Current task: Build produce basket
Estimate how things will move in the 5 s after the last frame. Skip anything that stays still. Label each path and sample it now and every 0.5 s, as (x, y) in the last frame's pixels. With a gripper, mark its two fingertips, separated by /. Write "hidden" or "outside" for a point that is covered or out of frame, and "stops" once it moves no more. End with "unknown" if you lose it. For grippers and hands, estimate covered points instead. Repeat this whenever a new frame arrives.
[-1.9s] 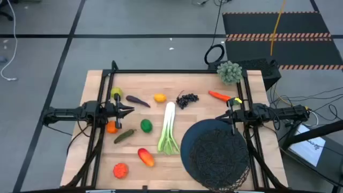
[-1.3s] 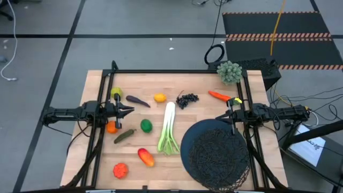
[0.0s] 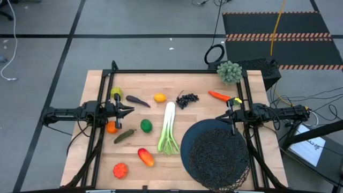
robot's left gripper: (135, 109)/(135, 110) (135, 109)/(135, 110) (135, 109)/(135, 110) (135, 109)/(135, 110) (135, 109)/(135, 110) (134, 109)/(134, 110) (124, 104)/(124, 104) (108, 89)/(108, 89) (116, 88)/(116, 89) (134, 96)/(134, 97) (141, 96)/(141, 98)
robot's right gripper: (214, 120)/(214, 120) (214, 120)/(214, 120) (214, 120)/(214, 120) (214, 120)/(214, 120) (214, 120)/(214, 120) (214, 120)/(214, 120) (214, 120)/(214, 120) (215, 118)/(215, 118) (215, 116)/(215, 116) (214, 115)/(214, 115) (215, 110)/(215, 110)

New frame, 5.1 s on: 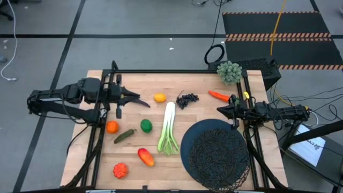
celery bunch: (169, 130) (169, 130) (169, 130) (169, 130) (169, 130) (169, 130) (171, 128) (173, 126) (175, 123) (169, 103) (173, 97)
robot's left gripper: (141, 95)/(141, 97) (142, 96)/(142, 98) (144, 102)/(144, 103) (155, 120)/(154, 124) (163, 129)/(160, 133) (165, 132)/(160, 133) (166, 132)/(162, 133) (169, 132)/(167, 133) (172, 123)/(171, 124) (166, 102)/(165, 104) (163, 98)/(163, 101)
robot's right gripper: (217, 109)/(217, 109) (222, 101)/(222, 101) (212, 107)/(212, 107) (203, 116)/(203, 116) (203, 118)/(203, 118) (201, 119)/(201, 119) (201, 119)/(201, 119) (200, 119)/(200, 119) (200, 118)/(200, 118) (201, 116)/(201, 116) (201, 112)/(201, 112)

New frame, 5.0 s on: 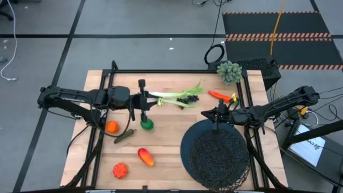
celery bunch: (173, 97) (187, 106) (197, 111) (200, 111) (201, 112) (199, 112) (192, 116) (195, 125) (207, 131) stops
robot's left gripper: (163, 98)/(163, 101) (173, 106)/(173, 108) (183, 108)/(182, 111) (184, 110)/(183, 113) (184, 111)/(184, 114) (185, 108)/(183, 116) (166, 96)/(166, 107) (163, 100)/(163, 108) stops
robot's right gripper: (201, 112)/(201, 112) (199, 114)/(200, 110) (196, 118)/(197, 110) (197, 117)/(197, 111) (197, 116)/(197, 111) (196, 114)/(196, 113) (192, 117)/(192, 116) (205, 124)/(205, 122) (216, 136)/(216, 135) (216, 136)/(216, 135) (214, 138)/(215, 137)

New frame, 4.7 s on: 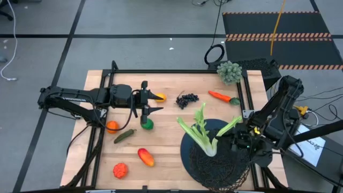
red-orange mango: (146, 157) (146, 157) (146, 157) (146, 157) (146, 157) (146, 157) (146, 157) (146, 157) (147, 157) (148, 156) (154, 152)
robot's left gripper: (164, 99)/(164, 107) (164, 100)/(164, 109) (167, 101)/(167, 109) (167, 101)/(167, 109) (165, 104)/(165, 112) (160, 112)/(159, 120) (154, 124)/(153, 132) (144, 143)/(141, 152) (147, 147)/(140, 161) (149, 148)/(142, 160) (154, 146)/(149, 155)
robot's right gripper: (215, 137)/(215, 136) (213, 136)/(214, 135) (210, 134)/(211, 131) (207, 133)/(210, 127) (206, 129)/(208, 123) (204, 126)/(206, 120) (203, 123)/(205, 117) (203, 125)/(205, 119) (202, 127)/(204, 120) (200, 129)/(202, 123) (197, 132)/(198, 125)

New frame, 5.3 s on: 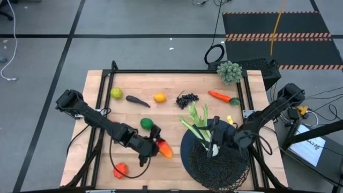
red-orange mango: (163, 148) (175, 135) (179, 131) (181, 129) (184, 130) (192, 137) (202, 150) (211, 158) (222, 154) (223, 149) (224, 149)
robot's left gripper: (165, 141)/(161, 150) (175, 127)/(173, 138) (179, 122)/(179, 134) (180, 122)/(181, 135) (178, 124)/(179, 141) (168, 124)/(167, 141) (164, 131)/(163, 144) (165, 136)/(164, 149) (166, 137)/(165, 150) (167, 134)/(166, 147) (167, 133)/(167, 146)
robot's right gripper: (192, 135)/(194, 128) (188, 148)/(190, 133) (184, 141)/(187, 125) (184, 134)/(186, 124) (186, 136)/(188, 125) (196, 140)/(196, 130) (206, 156)/(204, 147) (213, 161)/(212, 153) (222, 154)/(224, 149) (222, 149)/(226, 143) (221, 149)/(225, 144)

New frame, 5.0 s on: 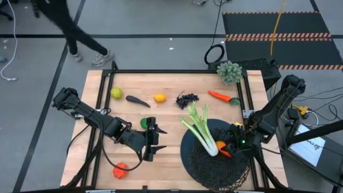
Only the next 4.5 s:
dark green cucumber: (124, 136) hidden hidden hidden (124, 136) hidden hidden hidden hidden (161, 138)
robot's left gripper: (167, 133)/(167, 146) (164, 132)/(163, 144) (151, 126)/(151, 137) (137, 137)/(139, 148) (128, 129)/(131, 139) (127, 127)/(129, 136) (131, 129)/(132, 134) (136, 131)/(137, 135) (148, 133)/(148, 138) (165, 134)/(165, 139)
robot's right gripper: (221, 149)/(225, 144) (213, 149)/(213, 142) (208, 145)/(207, 135) (206, 142)/(207, 132) (205, 139)/(205, 128) (203, 136)/(204, 126) (203, 136)/(204, 126) (203, 136)/(204, 126) (203, 137)/(204, 126) (197, 134)/(199, 124)

